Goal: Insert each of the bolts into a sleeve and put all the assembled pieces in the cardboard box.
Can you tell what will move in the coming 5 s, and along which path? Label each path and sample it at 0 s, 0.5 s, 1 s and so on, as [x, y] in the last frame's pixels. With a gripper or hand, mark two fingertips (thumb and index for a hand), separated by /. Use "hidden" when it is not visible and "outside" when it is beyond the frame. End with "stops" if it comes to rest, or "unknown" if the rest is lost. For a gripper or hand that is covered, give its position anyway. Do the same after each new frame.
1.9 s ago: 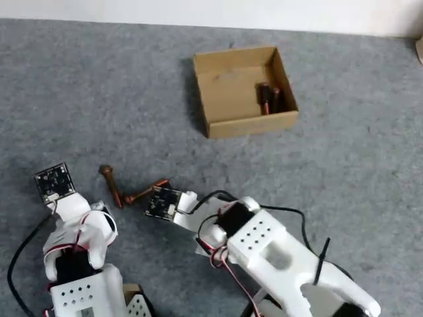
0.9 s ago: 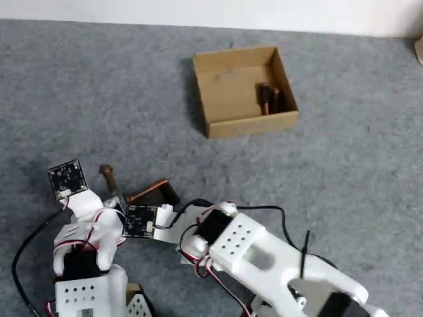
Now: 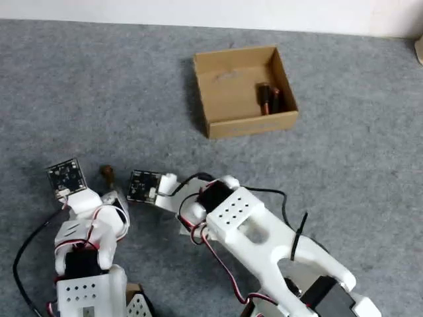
left gripper: [93, 205]/[116, 193] [91, 205]/[113, 193] [89, 206]/[111, 194] [88, 206]/[109, 194] [88, 205]/[109, 193] [87, 197]/[109, 185] [88, 191]/[110, 180] [91, 190]/[114, 182] [92, 190]/[114, 182] [94, 188]/[117, 180] [100, 184]/[122, 178]
right gripper: [182, 219]/[190, 202] [182, 223]/[189, 207] [181, 227]/[188, 211] [181, 228]/[188, 212] [181, 223]/[189, 207] [185, 222]/[194, 207] [188, 221]/[198, 206] stops

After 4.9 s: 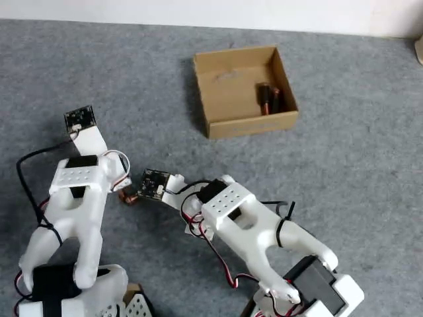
copper bolt: [114, 182] [113, 182] [112, 182] [104, 171] [83, 145] [93, 127] [146, 150] [187, 162] [215, 166] [204, 157] [201, 153]
black sleeve: hidden hidden hidden hidden hidden [195, 207] [205, 197] hidden hidden [211, 194] [215, 190]
left gripper: [99, 184]/[122, 178] [102, 186]/[120, 181] [105, 189]/[118, 185] [100, 181]/[110, 178] [82, 158]/[93, 156] [97, 137]/[107, 134] [148, 159]/[160, 158] [186, 169]/[199, 170] [211, 170]/[224, 173] [203, 163]/[215, 164] [200, 161]/[213, 162]
right gripper: [188, 221]/[198, 206] [188, 221]/[198, 208] [188, 221]/[197, 209] [189, 223]/[197, 212] [189, 227]/[197, 217] [183, 207]/[194, 198] [192, 194]/[205, 184] [197, 191]/[210, 181] [200, 190]/[212, 181] [200, 190]/[213, 181] [204, 186]/[216, 177]

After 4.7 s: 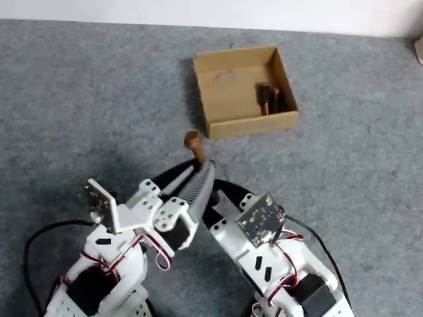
copper bolt: [200, 153] [201, 154] [200, 151] [203, 153] [207, 157] [213, 164] [216, 174] [219, 183] [222, 186] stops
black sleeve: [211, 194] [217, 188] [220, 186] [215, 190] [218, 188] [221, 185] stops
left gripper: [200, 160]/[211, 160] [201, 161]/[213, 162] [200, 157]/[213, 157] [202, 158]/[215, 158] [205, 161]/[219, 162] [207, 167]/[228, 170] [203, 170]/[237, 178] [204, 169]/[237, 178] [204, 165]/[234, 175] [197, 162]/[228, 168] [176, 150]/[206, 151]
right gripper: [200, 190]/[213, 181] [206, 183]/[218, 175] [209, 180]/[221, 172] [205, 184]/[217, 176] [207, 182]/[220, 174] [209, 180]/[223, 171] stops

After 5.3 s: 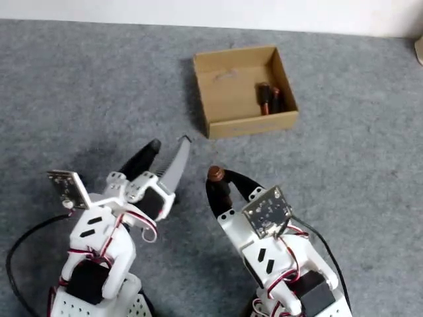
copper bolt: [222, 186] [240, 160] [259, 82] hidden hidden [254, 99] stops
black sleeve: [221, 186] [239, 162] [258, 84] hidden hidden hidden hidden hidden [253, 94] stops
left gripper: [157, 141]/[186, 137] [134, 131]/[160, 116] [123, 135]/[147, 120] [123, 135]/[147, 121] [122, 135]/[145, 120] [114, 130]/[138, 115] [108, 128]/[132, 113] [103, 126]/[126, 111] [96, 125]/[119, 110] [88, 122]/[110, 108] [79, 120]/[101, 106]
right gripper: [208, 181]/[223, 171] [230, 158]/[245, 153] [252, 81]/[266, 78] [248, 91]/[263, 89] [248, 92]/[265, 89] [253, 73]/[273, 71] [227, 113]/[245, 107] [192, 168]/[208, 157] [170, 201]/[185, 187] [165, 201]/[180, 188] [161, 201]/[176, 189]
human hand: outside outside [334, 314]/[368, 297] [284, 305]/[311, 290] [267, 309]/[291, 295] outside outside outside outside outside outside

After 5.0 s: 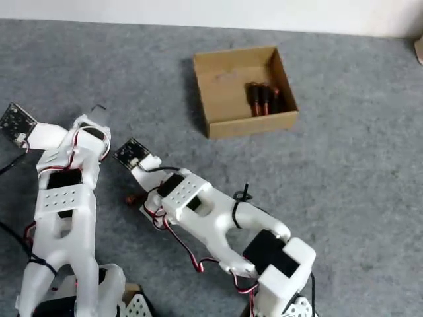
copper bolt: [147, 192] [147, 192] [147, 192] [147, 192] [147, 192] [147, 192] [147, 192] [147, 192] hidden hidden [142, 177]
left gripper: [79, 120]/[101, 106] [79, 120]/[101, 106] [79, 120]/[101, 106] [88, 133]/[112, 121] [103, 155]/[130, 142] [118, 178]/[148, 161] [128, 193]/[159, 174] [134, 202]/[161, 179] [136, 207]/[157, 175] [134, 191]/[155, 160] [129, 185]/[154, 161]
right gripper: [161, 201]/[176, 189] [162, 199]/[177, 189] [167, 194]/[180, 185] [200, 181]/[213, 173] [229, 177]/[242, 170] [242, 182]/[255, 176] [250, 185]/[264, 180] [250, 184]/[263, 180] [248, 186]/[262, 182] stops

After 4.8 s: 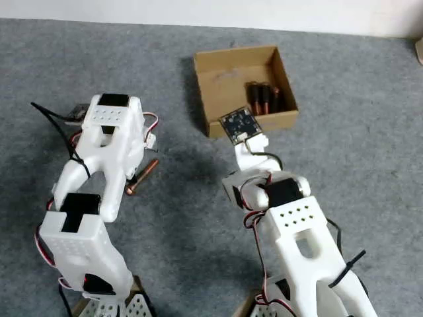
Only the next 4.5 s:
copper bolt: [142, 177] [142, 177] [142, 177] [142, 177] [142, 177] [142, 177] [142, 177] [142, 178] [133, 170] [122, 158]
left gripper: [132, 181]/[153, 151] [124, 192]/[154, 178] [116, 203]/[154, 205] [123, 196]/[160, 207] [132, 186]/[161, 199] [132, 183]/[159, 195] [130, 180]/[155, 192] [130, 183]/[150, 198] [124, 176]/[140, 185] [116, 165]/[128, 165]

